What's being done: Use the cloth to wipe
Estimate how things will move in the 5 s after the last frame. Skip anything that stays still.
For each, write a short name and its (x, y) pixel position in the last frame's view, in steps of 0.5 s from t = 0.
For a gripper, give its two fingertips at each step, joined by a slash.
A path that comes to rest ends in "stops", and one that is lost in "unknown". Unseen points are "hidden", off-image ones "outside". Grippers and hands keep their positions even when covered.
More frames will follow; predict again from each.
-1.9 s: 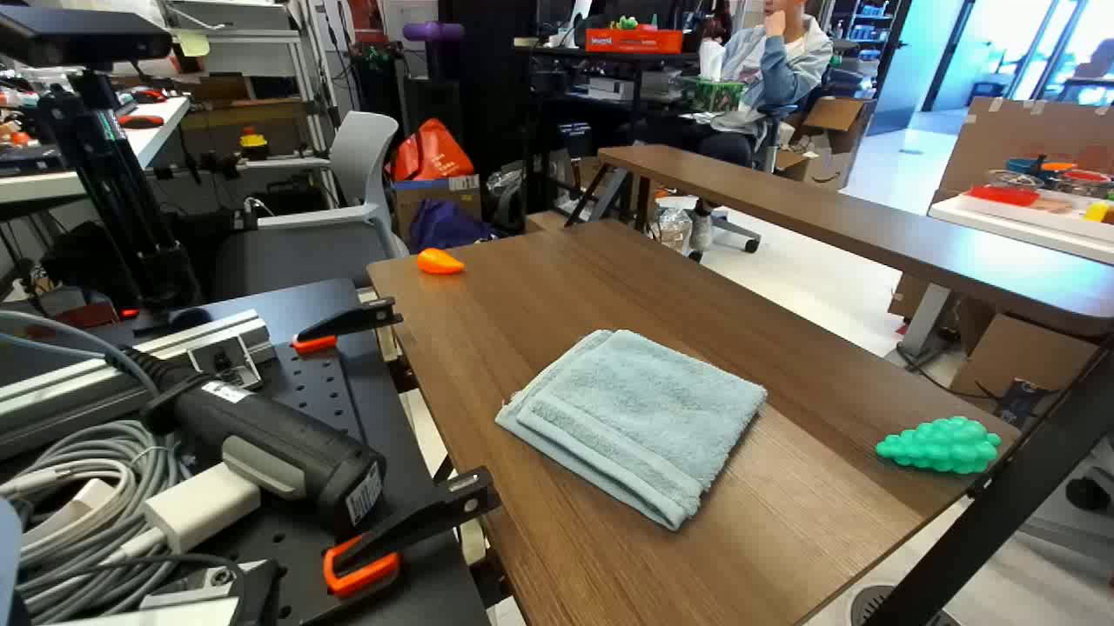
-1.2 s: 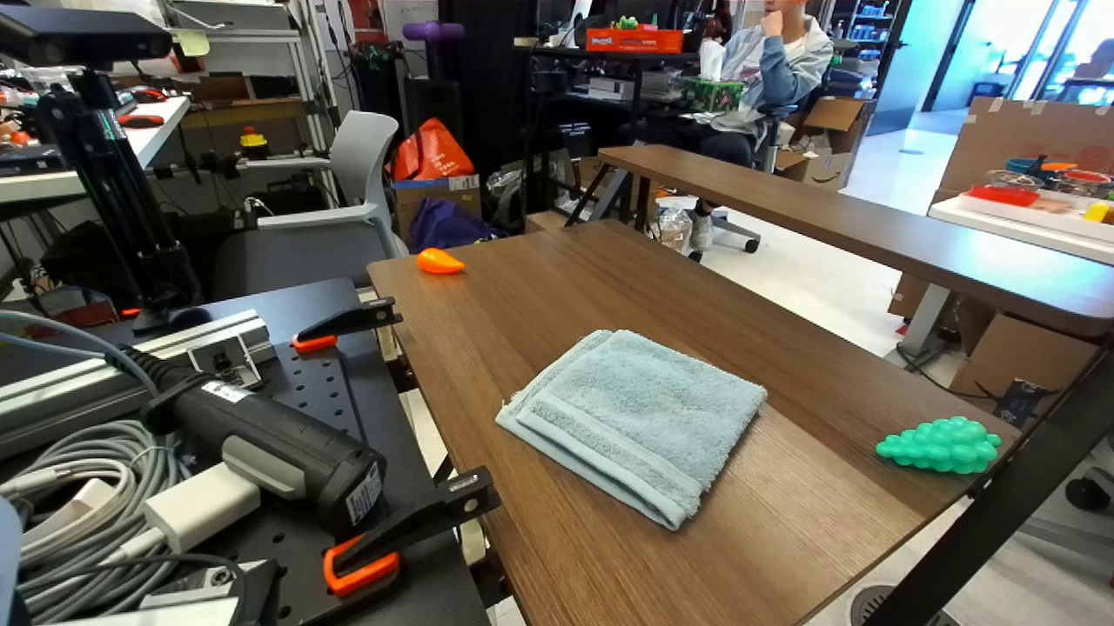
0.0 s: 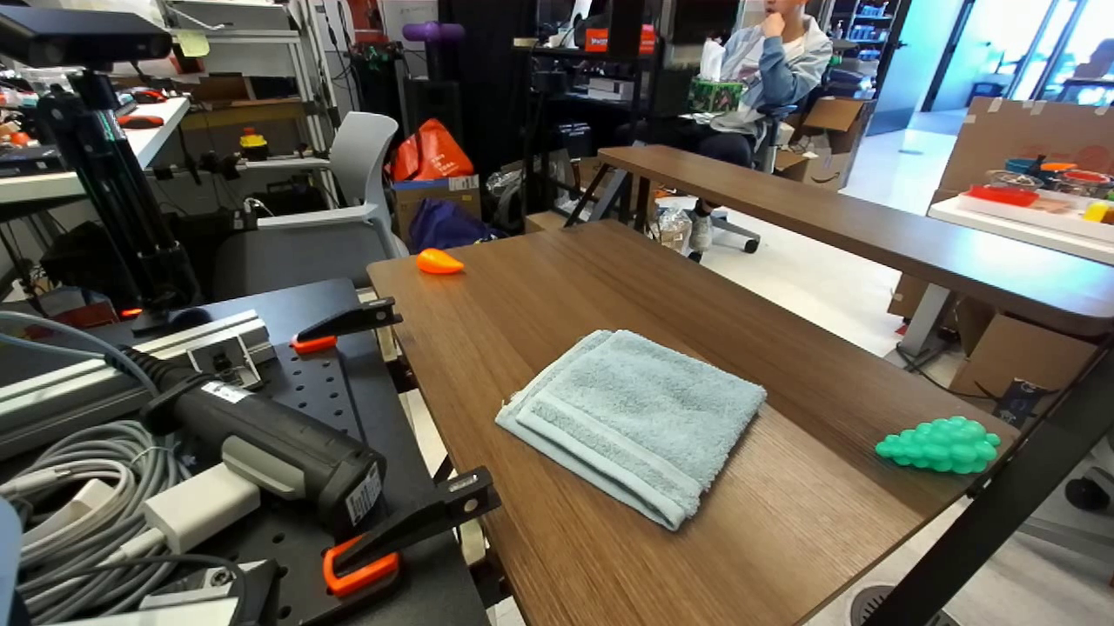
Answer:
light blue cloth: (634, 419) (634, 419) (634, 419) (635, 419) (654, 411) (677, 411) (688, 409) (708, 386) (757, 370) (783, 366) (714, 325)
gripper: (665, 111)/(625, 62) (638, 317)/(626, 262) (651, 414)/(646, 353) (645, 417)/(640, 359) (636, 448)/(632, 394) (680, 458)/(672, 402) (684, 457)/(676, 401) (699, 416)/(688, 366) (749, 408)/(744, 360) (793, 414)/(787, 365) (689, 336)/(678, 298)

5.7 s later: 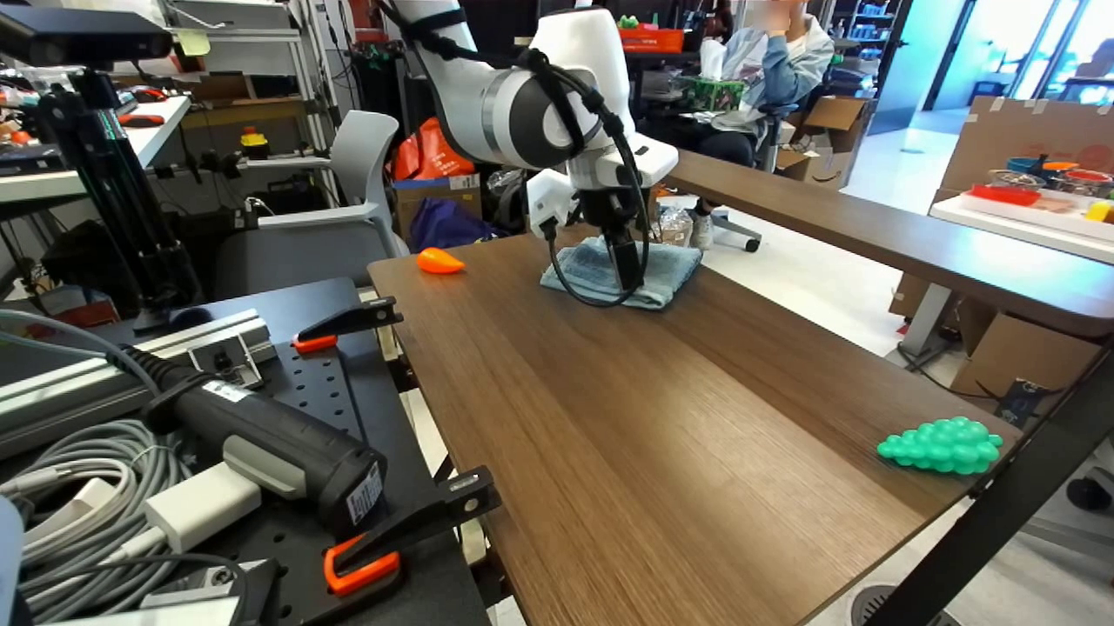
light blue cloth: (621, 271) (613, 260) (596, 245) (598, 250) (627, 283) (588, 301) (553, 315) (551, 319) (554, 321) (553, 342) (574, 416)
gripper: (633, 298)/(620, 267) (618, 284)/(611, 250) (599, 266)/(593, 233) (596, 265)/(590, 232) (633, 310)/(623, 278) (600, 325)/(583, 301) (563, 322)/(537, 310) (569, 327)/(539, 318) (573, 333)/(543, 320) (572, 356)/(532, 341) (602, 406)/(538, 403)

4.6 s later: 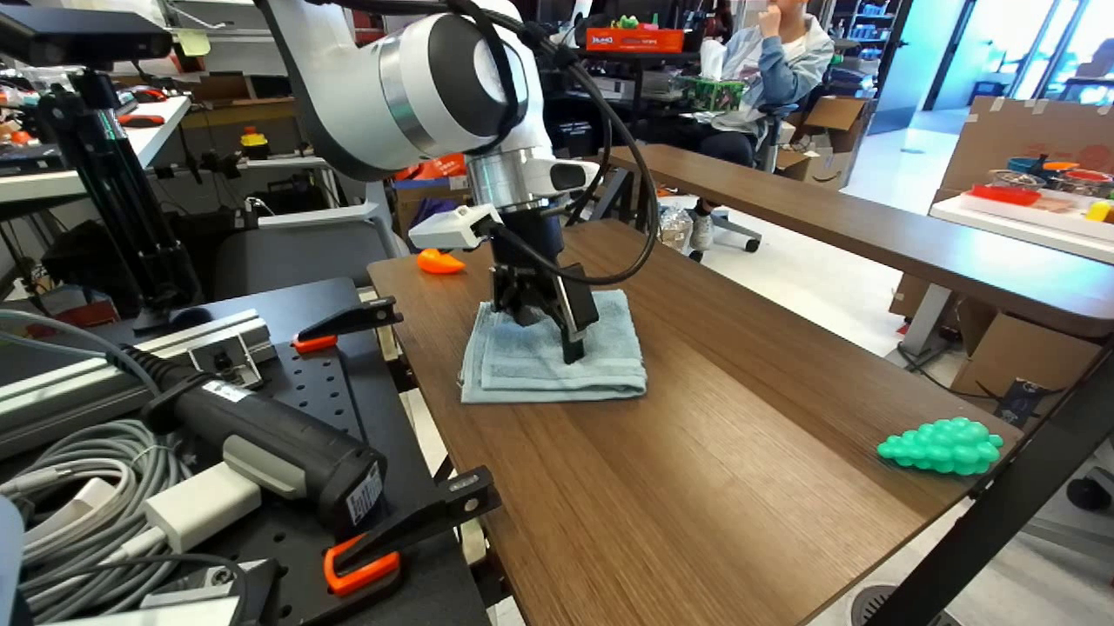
light blue cloth: (552, 348) (579, 428) (582, 431) (547, 412) (517, 414) (521, 414) (574, 419) (627, 472) (679, 525) (705, 495) (651, 362)
gripper: (576, 362)/(532, 349) (608, 417)/(541, 414) (614, 422)/(547, 414) (567, 426)/(511, 395) (545, 445)/(497, 397) (544, 442)/(496, 395) (593, 457)/(553, 401) (649, 534)/(605, 456) (683, 622)/(640, 513) (707, 544)/(678, 455) (656, 397)/(635, 342)

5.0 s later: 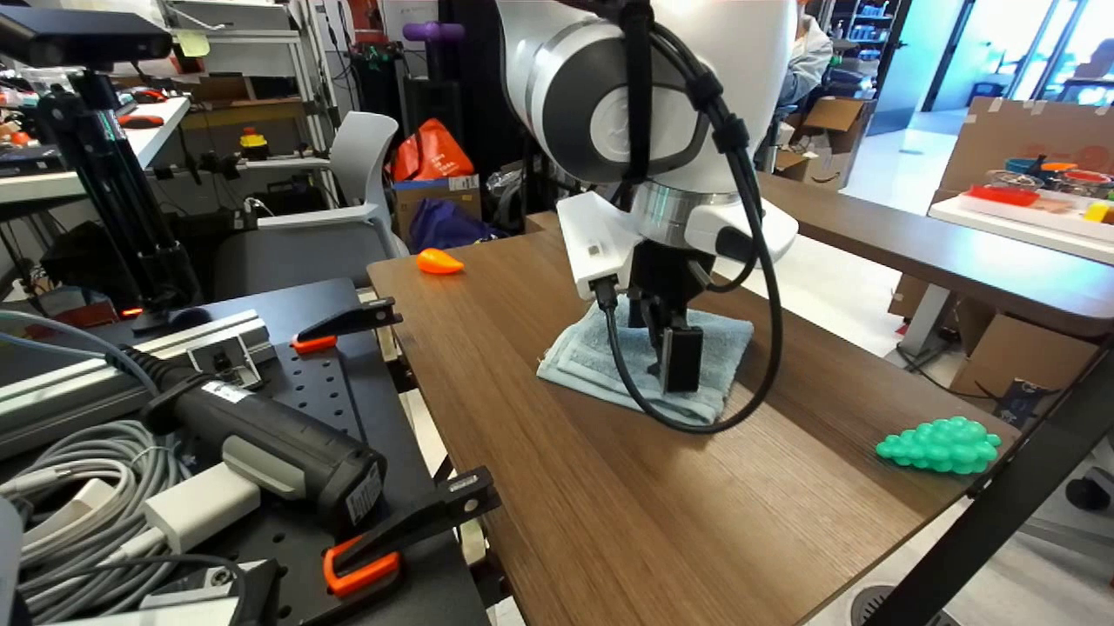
light blue cloth: (651, 362) (751, 378) (825, 385) (721, 323) (601, 277) (590, 272) (582, 261) (583, 265) (609, 306) (587, 313) (562, 315)
gripper: (656, 397)/(635, 342) (735, 389)/(719, 337) (836, 431)/(817, 368) (719, 346)/(698, 298) (606, 304)/(586, 266) (606, 306)/(585, 268) (587, 282)/(567, 246) (596, 287)/(575, 251) (623, 329)/(597, 286) (628, 363)/(599, 312) (573, 343)/(539, 305)

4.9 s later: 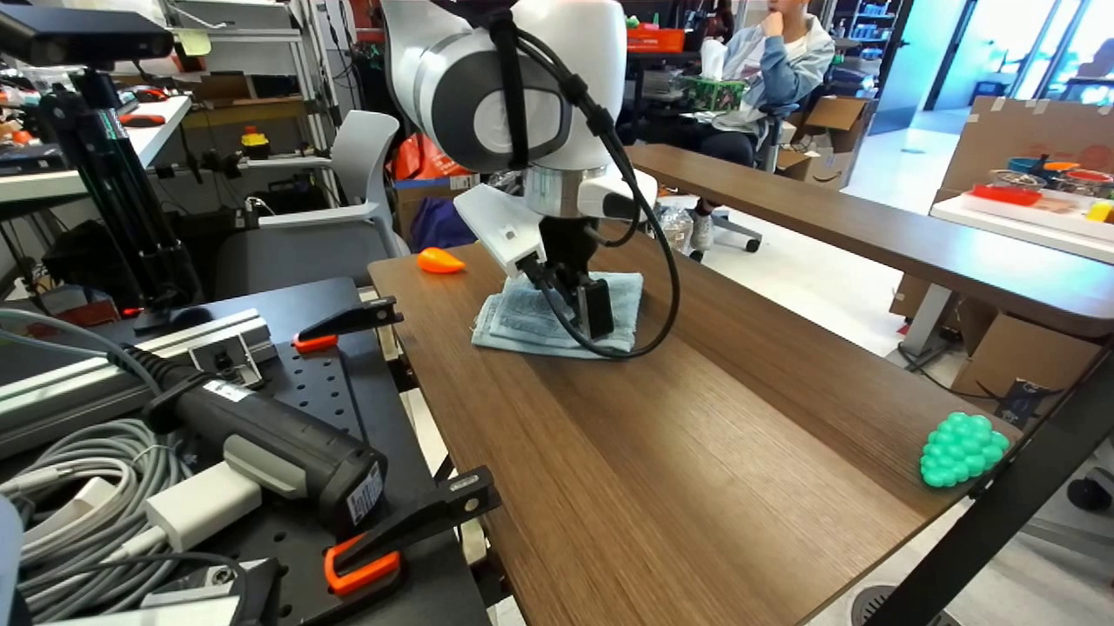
light blue cloth: (560, 315) (578, 318) (632, 342) (643, 377) (633, 394) (655, 360) (666, 373) (674, 399) (679, 406) (674, 402) (660, 396)
gripper: (577, 346)/(543, 306) (591, 345)/(561, 305) (646, 363)/(626, 311) (653, 412)/(629, 353) (642, 423)/(617, 362) (659, 380)/(640, 322) (674, 384)/(654, 330) (693, 435)/(662, 384) (695, 436)/(664, 385) (695, 433)/(662, 386) (679, 422)/(631, 387)

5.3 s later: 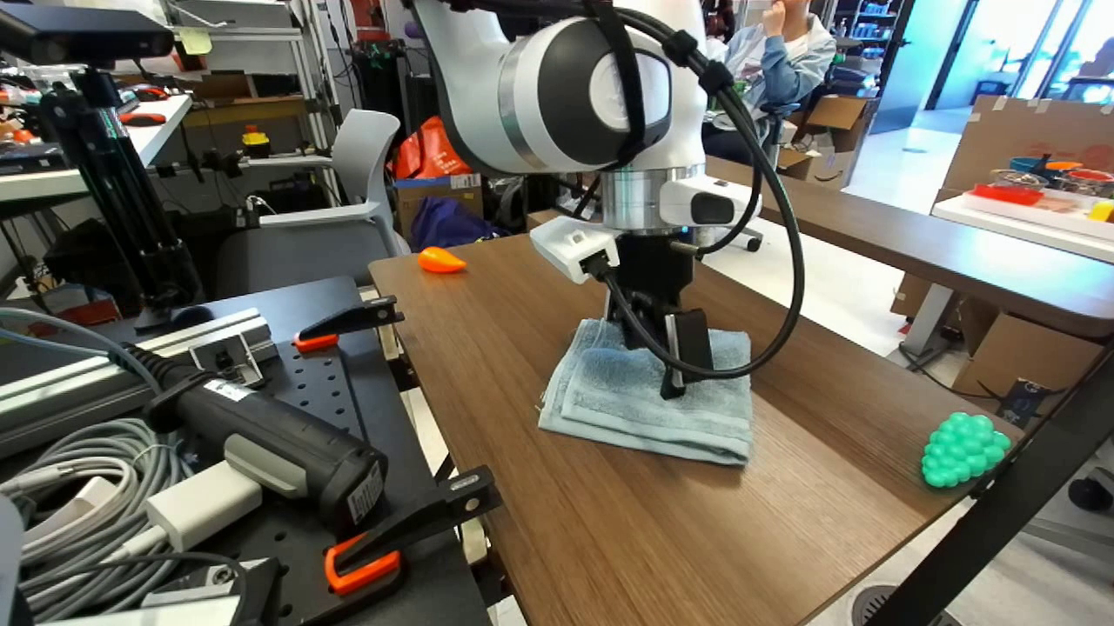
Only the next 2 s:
light blue cloth: (651, 391) (711, 378) (755, 399) (723, 418) (637, 400)
gripper: (673, 409)/(633, 372) (735, 397)/(708, 353) (771, 432)/(735, 382) (747, 443)/(695, 397) (656, 419)/(608, 382)

